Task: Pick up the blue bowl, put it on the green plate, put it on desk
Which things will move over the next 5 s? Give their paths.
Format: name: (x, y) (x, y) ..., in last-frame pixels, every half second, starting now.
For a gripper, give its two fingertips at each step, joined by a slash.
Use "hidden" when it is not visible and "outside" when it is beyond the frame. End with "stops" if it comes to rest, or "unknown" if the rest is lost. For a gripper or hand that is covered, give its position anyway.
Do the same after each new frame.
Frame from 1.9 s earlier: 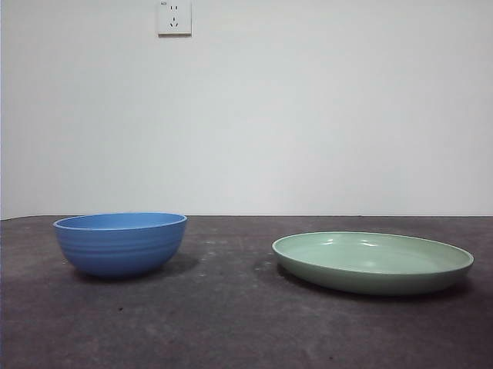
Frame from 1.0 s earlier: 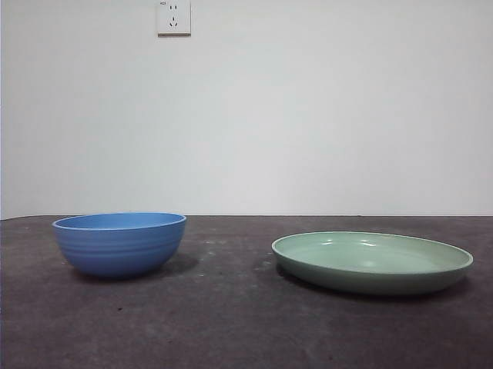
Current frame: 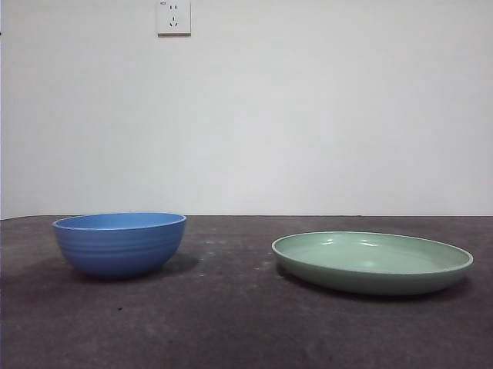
blue bowl: (120, 244) (120, 244) (120, 244) (120, 244) (120, 244) (120, 244) (120, 244) (120, 244) (121, 243) (126, 205) (186, 137)
left gripper: outside outside outside (0, 50)/(17, 10) (0, 85)/(37, 46) (12, 140)/(74, 111) (35, 198)/(98, 184) (46, 241)/(98, 231) (61, 244)/(80, 241) (72, 199)/(86, 199) (131, 136)/(145, 133)

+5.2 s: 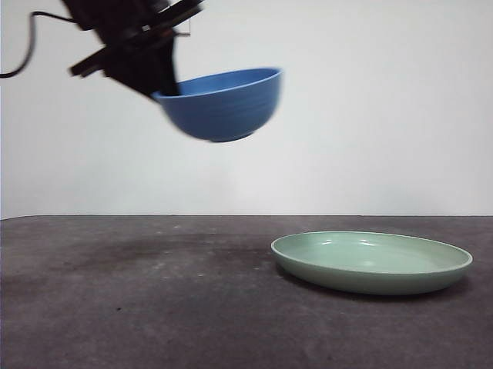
blue bowl: (220, 105) (300, 143) (352, 193) (361, 229) (363, 241) stops
left gripper: (164, 106)/(177, 101) (243, 152)/(254, 148) (294, 201)/(303, 196) (302, 232)/(311, 228) (300, 239)/(323, 229) (251, 75)/(281, 57) (121, 5)/(144, 0) (74, 55)/(100, 10) (79, 42)/(104, 0) stops

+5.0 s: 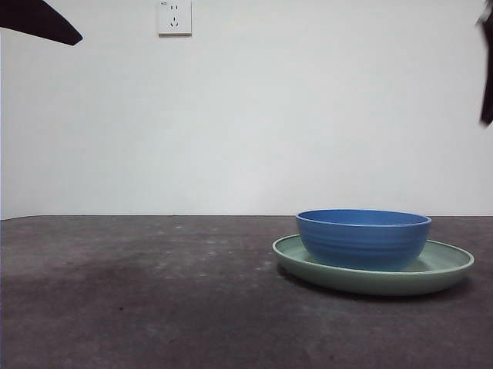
blue bowl: (364, 241) (364, 241) (364, 241) (364, 241) (360, 234) (328, 172) (254, 184) (235, 236) stops
green plate: (372, 263) (372, 263) (372, 263) (372, 263) (371, 257) (335, 193) (259, 205) (240, 256) stops
right gripper: (484, 125)/(491, 145) (443, 207)/(491, 224) (435, 248)/(477, 260) (440, 266)/(456, 267) (440, 244)/(452, 245) (403, 188)/(415, 189) (331, 200)/(341, 201) (312, 248)/(326, 251) (315, 200)/(349, 217) (349, 50)/(384, 75) (388, 21)/(423, 58)

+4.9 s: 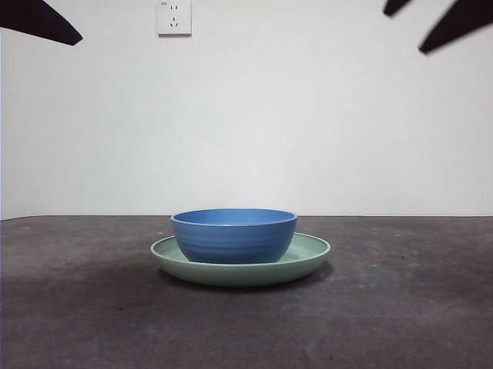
left gripper: (79, 42)/(104, 0) (79, 41)/(104, 0) (81, 33)/(95, 0) (84, 23)/(91, 6) (85, 18)/(91, 9) (87, 10)/(93, 4) outside outside outside outside outside
right gripper: (387, 15)/(422, 52) (393, 56)/(427, 96) (395, 61)/(419, 89) (400, 69)/(413, 81) (403, 72)/(411, 78) stops

